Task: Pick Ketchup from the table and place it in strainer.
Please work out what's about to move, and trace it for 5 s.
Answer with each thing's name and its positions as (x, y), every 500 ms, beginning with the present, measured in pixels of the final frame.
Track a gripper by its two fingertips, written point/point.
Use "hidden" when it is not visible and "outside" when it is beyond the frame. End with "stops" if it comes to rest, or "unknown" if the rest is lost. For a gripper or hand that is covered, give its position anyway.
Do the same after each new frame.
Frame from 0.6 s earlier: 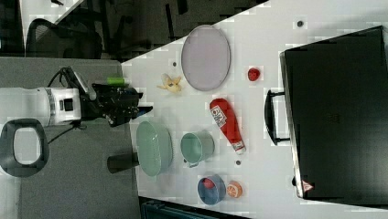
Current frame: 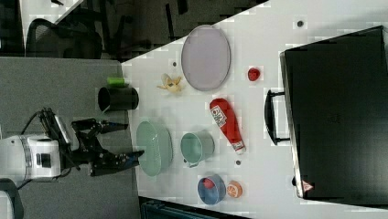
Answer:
red ketchup bottle: (227, 124) (227, 124) (227, 124) (227, 124) (227, 124) (226, 123) (221, 124) (206, 124) (171, 121) (155, 129) (140, 138)
black robot gripper: (127, 126)/(144, 152) (160, 129)/(171, 140) (189, 129)/(195, 128) (206, 122)/(213, 121) (222, 122)/(230, 122) (228, 121)/(233, 121) (226, 122)/(230, 123) (211, 123)/(216, 123) (175, 120)/(179, 119) (159, 129)/(163, 129) (143, 138)/(147, 138)

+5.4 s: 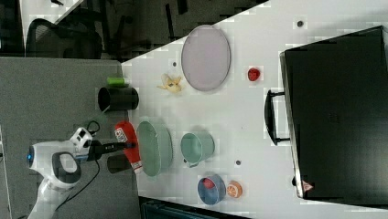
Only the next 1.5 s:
red ketchup bottle: (129, 145) (139, 146) (150, 147) (154, 147)
black robot gripper: (132, 144)/(135, 145) (140, 145)/(143, 146) (147, 145)/(150, 146) (141, 142)/(144, 143)

